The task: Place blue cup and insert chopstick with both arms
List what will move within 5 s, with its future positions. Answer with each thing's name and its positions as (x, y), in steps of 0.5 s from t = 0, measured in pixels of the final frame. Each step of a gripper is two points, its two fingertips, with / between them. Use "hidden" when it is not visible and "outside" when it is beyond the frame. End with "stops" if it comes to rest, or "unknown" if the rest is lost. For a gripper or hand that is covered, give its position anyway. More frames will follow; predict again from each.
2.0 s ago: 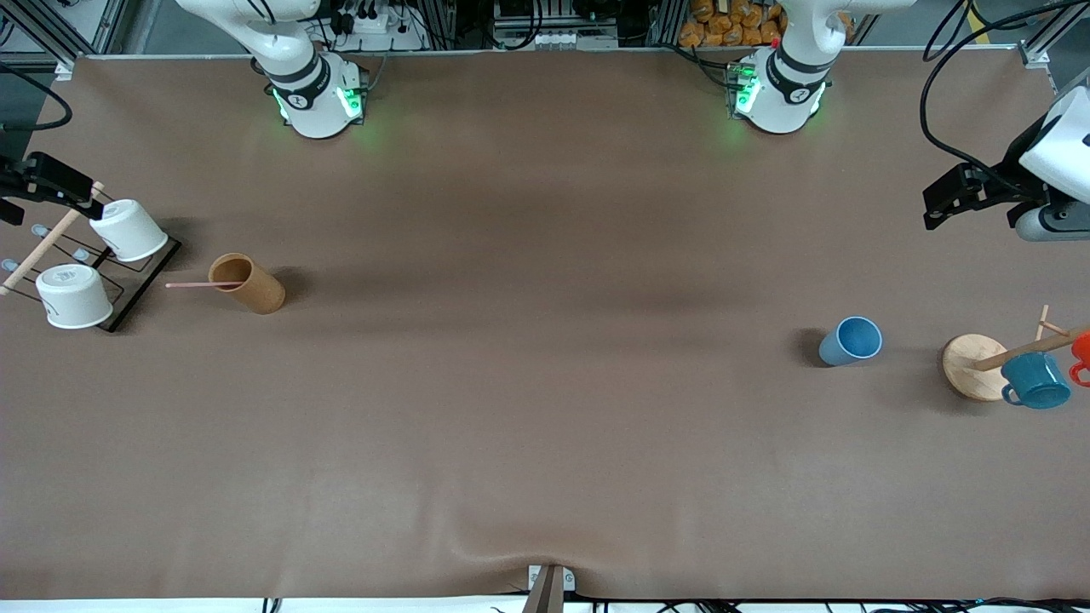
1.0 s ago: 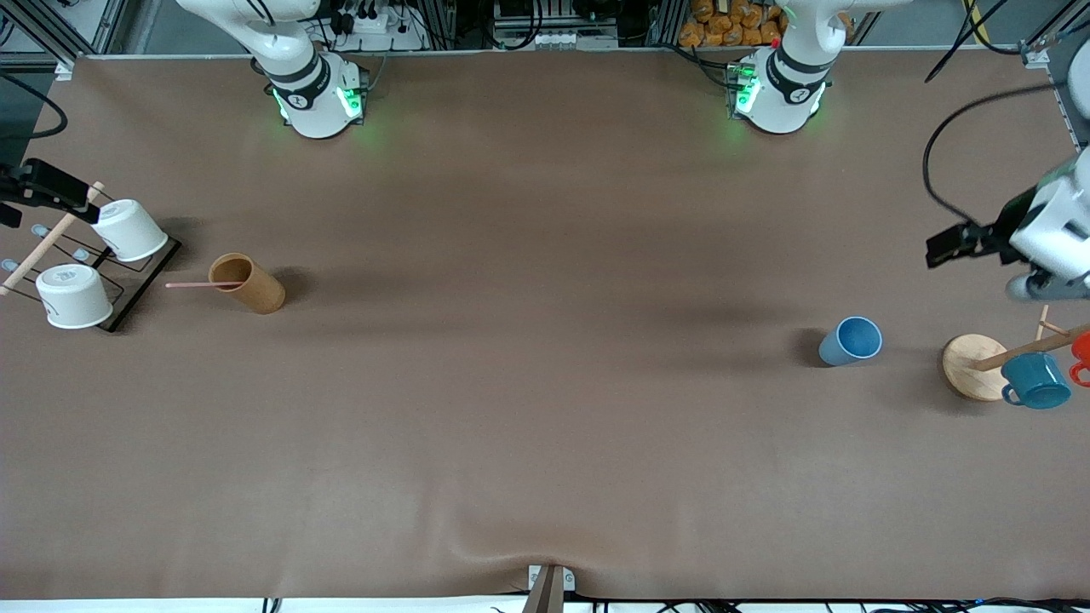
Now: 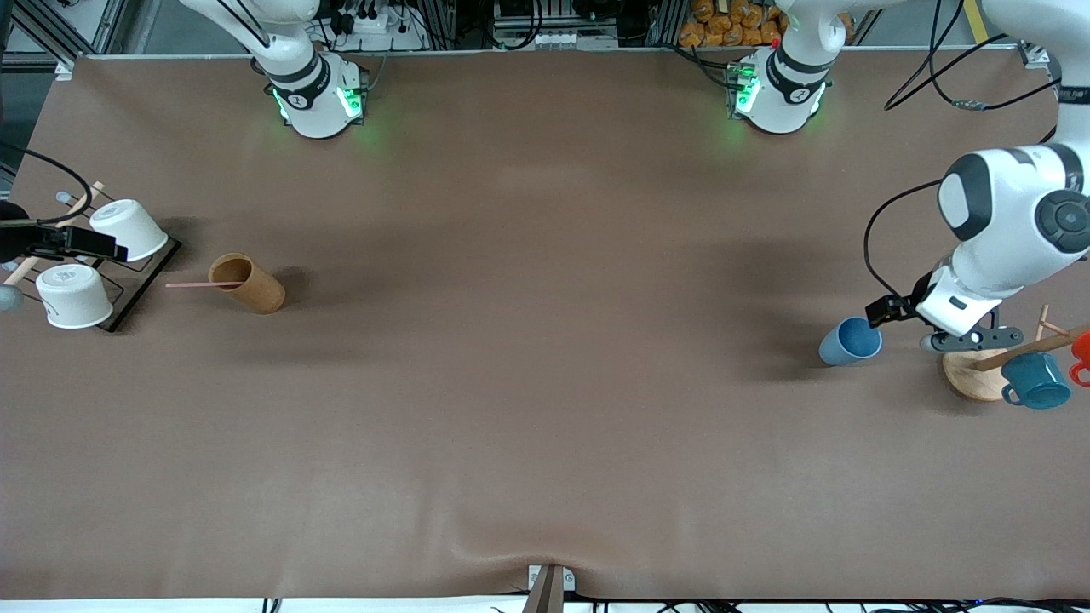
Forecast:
blue cup: (850, 341) (850, 341) (853, 344) (790, 325) (696, 299) (575, 265) (540, 256) (523, 252) stops
pink chopstick: (204, 284) (204, 284) (204, 284) (204, 284) (204, 284) (204, 284) (204, 284) (205, 284) (207, 283) (215, 276) (239, 266)
robot's left gripper: (874, 323)/(925, 319) (866, 339)/(904, 336) (879, 340)/(881, 340) (850, 332)/(852, 332) (717, 296)/(720, 296) (579, 253)/(581, 252) (542, 246)/(544, 245) (539, 249)/(544, 248) (534, 268)/(574, 258) (633, 293)/(689, 278) (725, 311)/(784, 294)
robot's right gripper: (71, 258)/(129, 259) (110, 284)/(150, 288) (149, 290)/(169, 294) (170, 287)/(188, 291) (177, 288)/(188, 291) (183, 288)/(189, 290) (185, 288)/(189, 289) (185, 287)/(188, 288) (175, 287)/(178, 288) (160, 278)/(165, 280) (185, 262)/(191, 263)

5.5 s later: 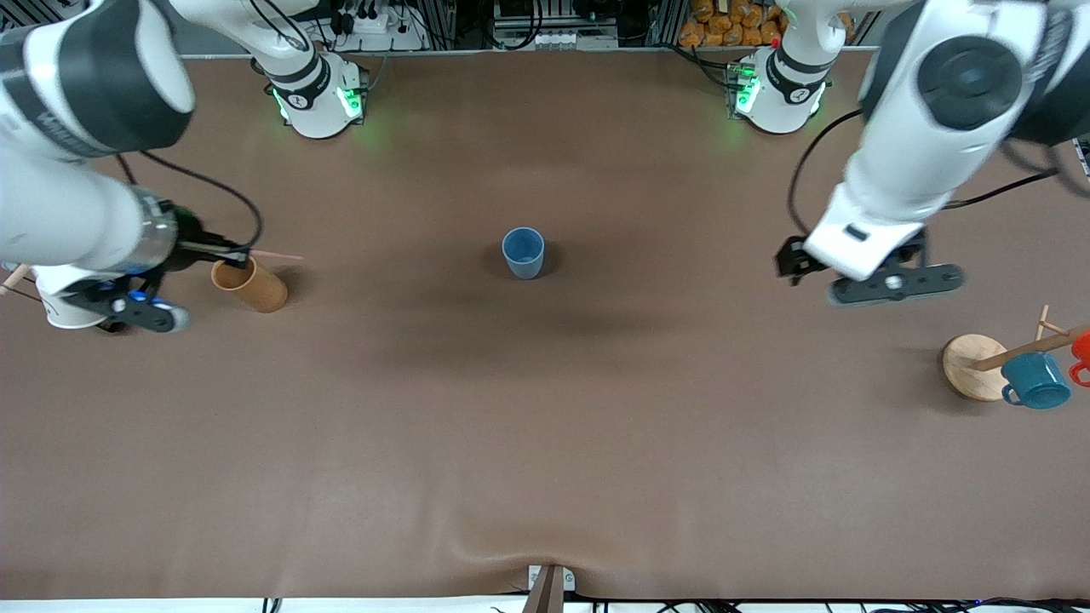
pink chopstick: (266, 255) (345, 243) (423, 250) (487, 255) (521, 235) (522, 245) (521, 254) stops
robot's left gripper: (797, 279)/(865, 270) (893, 245)/(966, 241) (921, 226)/(994, 223) (906, 222)/(978, 220) (901, 223)/(973, 222) (899, 225)/(971, 224) (897, 226)/(969, 225) (892, 227)/(964, 226) (892, 227)/(964, 227) (885, 226)/(957, 227) (879, 225)/(951, 227)
robot's right gripper: (240, 252)/(246, 254) (321, 238)/(327, 240) (399, 236)/(404, 239) (493, 242)/(497, 245) (507, 212)/(512, 215) (514, 219)/(519, 222) (511, 215)/(524, 223) (483, 210)/(529, 238) (426, 238)/(475, 268) (345, 273)/(400, 291) (289, 288)/(347, 300)

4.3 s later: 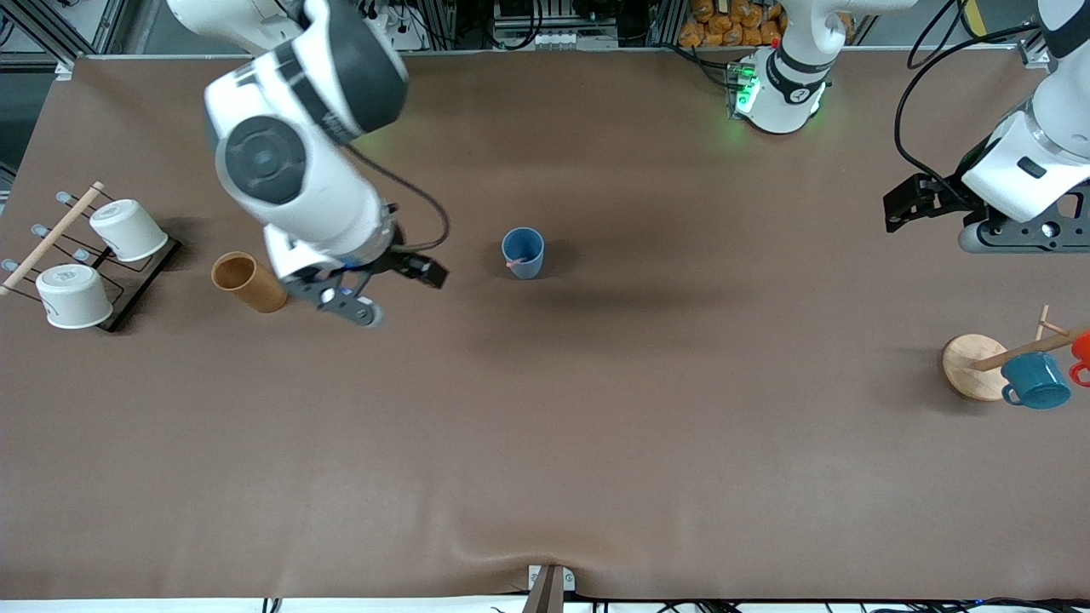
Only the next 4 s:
robot's left gripper: (891, 227)/(963, 227) (879, 225)/(951, 227) (879, 225)/(951, 227) (879, 225)/(951, 227) (873, 224)/(945, 226) (857, 222)/(929, 224) (864, 224)/(936, 224) (904, 225)/(976, 223) (920, 221)/(993, 219)
robot's right gripper: (380, 259)/(433, 282) (307, 286)/(364, 300) (246, 290)/(306, 298) (141, 274)/(206, 272) (126, 277)/(191, 270) (92, 275)/(157, 266) (62, 249)/(130, 240) (51, 228)/(118, 220) (28, 240)/(95, 234)

